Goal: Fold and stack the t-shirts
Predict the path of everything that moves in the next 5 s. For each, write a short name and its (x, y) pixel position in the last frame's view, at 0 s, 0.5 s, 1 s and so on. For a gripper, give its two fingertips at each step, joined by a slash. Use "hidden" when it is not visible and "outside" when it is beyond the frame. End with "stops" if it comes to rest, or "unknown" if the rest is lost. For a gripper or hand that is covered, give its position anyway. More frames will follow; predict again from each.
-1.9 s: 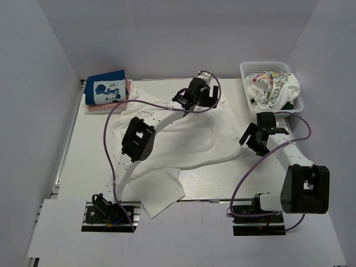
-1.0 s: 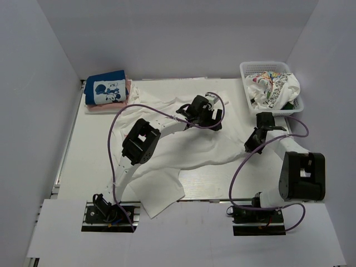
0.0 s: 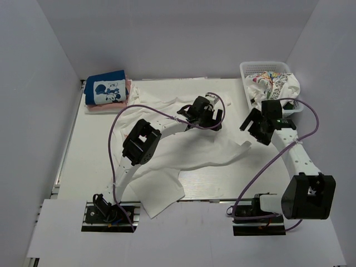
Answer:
robot's right gripper: (242, 130)/(257, 140) (246, 147)/(261, 157) (246, 153)/(260, 163) (233, 133)/(247, 141) (243, 134)/(256, 142) (236, 140)/(243, 145) (237, 142)/(238, 142) (242, 141)/(242, 141) (252, 162)/(253, 162) (252, 157)/(266, 170) (240, 149)/(252, 159)

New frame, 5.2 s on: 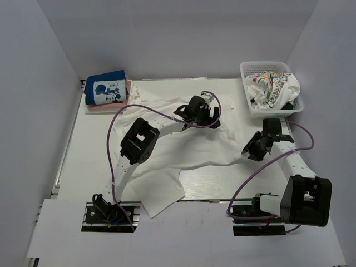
white t-shirt with red print: (172, 141) (172, 141) (169, 138) (173, 141) (173, 141) (173, 141) (173, 140) (174, 140) (179, 145) stops
robot's left gripper: (205, 121)/(218, 125) (204, 121)/(218, 125) (204, 121)/(218, 125) (203, 121)/(217, 125) (197, 123)/(211, 127) (150, 168)/(168, 167) (141, 204)/(160, 200) (143, 213)/(144, 213) (143, 212)/(143, 212) (150, 198)/(150, 198) (142, 195)/(160, 195)
robot's right gripper: (243, 152)/(248, 157) (248, 154)/(248, 154) (249, 128)/(249, 128) (250, 162)/(259, 170) (243, 148)/(256, 160) (238, 155)/(248, 164) (242, 158)/(242, 159) (245, 132)/(245, 132) (246, 169)/(250, 172) (246, 149)/(260, 160) (240, 142)/(255, 150)

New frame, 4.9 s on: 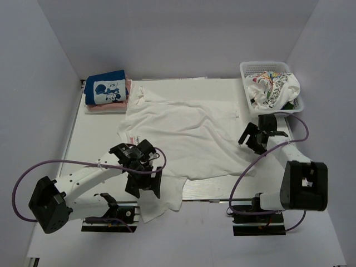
white t-shirt with red print: (178, 146) (178, 146) (178, 146) (178, 146) (178, 146) (180, 145) (183, 144) (183, 144) (183, 144) (181, 137) (179, 134)
robot's left gripper: (140, 197)/(159, 197) (159, 144)/(177, 144) (152, 135)/(168, 134) (151, 135)/(167, 133) (151, 135)/(167, 133) (151, 135)/(167, 133) (151, 135)/(167, 133) (151, 134)/(167, 132) (159, 109)/(175, 107) (162, 97)/(176, 93) (166, 94)/(179, 92)
robot's right gripper: (240, 143)/(255, 151) (231, 118)/(245, 122) (223, 110)/(236, 113) (228, 112)/(242, 114) (229, 114)/(237, 115) (234, 110)/(234, 110) (236, 95)/(236, 95) (221, 97)/(237, 98) (218, 113)/(234, 116) (224, 122)/(239, 126) (224, 121)/(239, 123)

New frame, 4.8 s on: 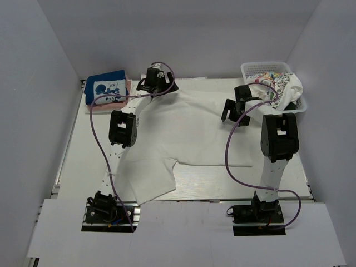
white t-shirt with red print: (179, 134) (179, 134) (179, 134) (179, 134) (179, 134) (179, 135) (179, 136) (180, 137) (180, 128) (181, 123) (182, 121)
robot's left gripper: (164, 93)/(177, 89) (164, 102)/(178, 101) (135, 178)/(151, 171) (137, 201)/(146, 196) (144, 192)/(144, 192) (143, 196)/(143, 196) (142, 206)/(142, 206) (158, 173)/(158, 173) (157, 132)/(157, 132) (142, 117)/(142, 117) (138, 119)/(140, 117)
robot's right gripper: (225, 121)/(239, 125) (218, 112)/(234, 113) (224, 131)/(240, 137) (231, 140)/(246, 148) (237, 156)/(252, 166) (246, 164)/(248, 166) (248, 169)/(248, 169) (245, 160)/(245, 160) (247, 141)/(247, 141) (248, 128)/(248, 128) (246, 120)/(247, 120)

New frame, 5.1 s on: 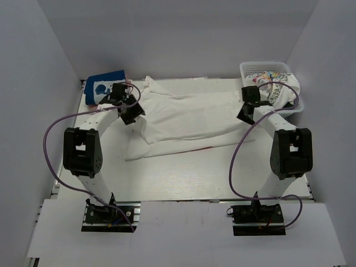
white t-shirt with red print: (182, 121) (182, 121) (182, 126) (182, 137) (182, 140) (182, 140) (183, 140) (183, 139) (184, 139) (184, 147) (181, 157)
robot's left gripper: (135, 120)/(144, 114) (135, 134)/(148, 125) (135, 154)/(148, 143) (126, 175)/(139, 162) (134, 161)/(148, 151) (144, 159)/(151, 155) (151, 147)/(151, 147) (155, 120)/(169, 113) (141, 141)/(156, 134) (137, 172)/(150, 161) (128, 195)/(143, 182)
robot's right gripper: (242, 119)/(249, 122) (225, 123)/(241, 129) (223, 130)/(238, 136) (223, 154)/(238, 160) (223, 144)/(238, 149) (229, 144)/(245, 150) (232, 143)/(248, 149) (232, 143)/(248, 149) (227, 145)/(243, 151) (227, 155)/(243, 162) (226, 161)/(242, 167)

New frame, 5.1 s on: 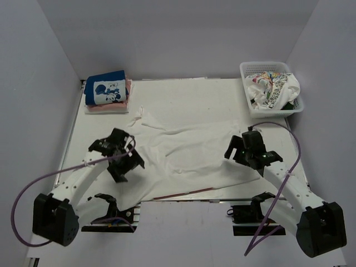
white t-shirt with red print: (181, 159) (181, 159) (181, 159) (181, 159) (180, 158) (180, 159) (183, 164) (184, 168) (184, 170) stops
robot's left gripper: (128, 180)/(143, 168) (134, 112)/(147, 109) (136, 108)/(143, 107) (140, 110)/(140, 110) (139, 107)/(139, 107) (138, 115)/(138, 115) (136, 138)/(136, 138) (133, 158)/(133, 158) (136, 178)/(136, 178) (131, 195)/(146, 184) (133, 172)/(148, 162)
robot's right gripper: (226, 154)/(241, 160) (221, 122)/(237, 127) (224, 123)/(240, 127) (222, 114)/(237, 119) (228, 120)/(232, 121) (230, 121)/(230, 121) (234, 124)/(234, 124) (238, 127)/(238, 127) (240, 135)/(240, 135) (242, 147)/(242, 147) (237, 149)/(253, 156)

